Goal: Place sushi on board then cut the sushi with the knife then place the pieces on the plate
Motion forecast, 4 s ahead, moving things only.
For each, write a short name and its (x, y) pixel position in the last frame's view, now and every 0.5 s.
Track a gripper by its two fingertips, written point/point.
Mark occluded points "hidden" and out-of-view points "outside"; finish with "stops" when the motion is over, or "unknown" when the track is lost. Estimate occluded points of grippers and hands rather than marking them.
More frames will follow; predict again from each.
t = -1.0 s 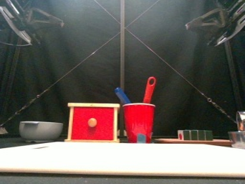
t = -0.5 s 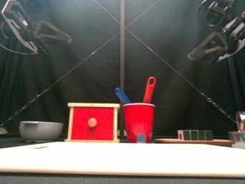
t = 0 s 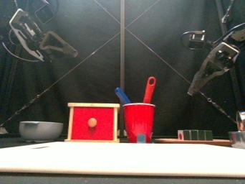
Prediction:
green toy sushi roll: (195, 135) (195, 135) (195, 135) (194, 131) (192, 120) (190, 110) (192, 101) (186, 100) (173, 104)
robot's left gripper: (75, 50)/(75, 50) (75, 51)/(75, 51) (76, 52)/(75, 51) (75, 52)/(75, 52) (75, 53)/(75, 53) (75, 53)/(75, 53) (75, 53)/(75, 53) (74, 55)/(74, 55) (75, 59)/(75, 59)
robot's right gripper: (193, 83)/(189, 90) (192, 96)/(188, 97) (194, 118)/(189, 116) (194, 134)/(189, 131) (194, 139)/(190, 136) (186, 111)/(188, 114) (187, 97)/(193, 106) (178, 95)/(191, 104) (151, 100)/(173, 109)

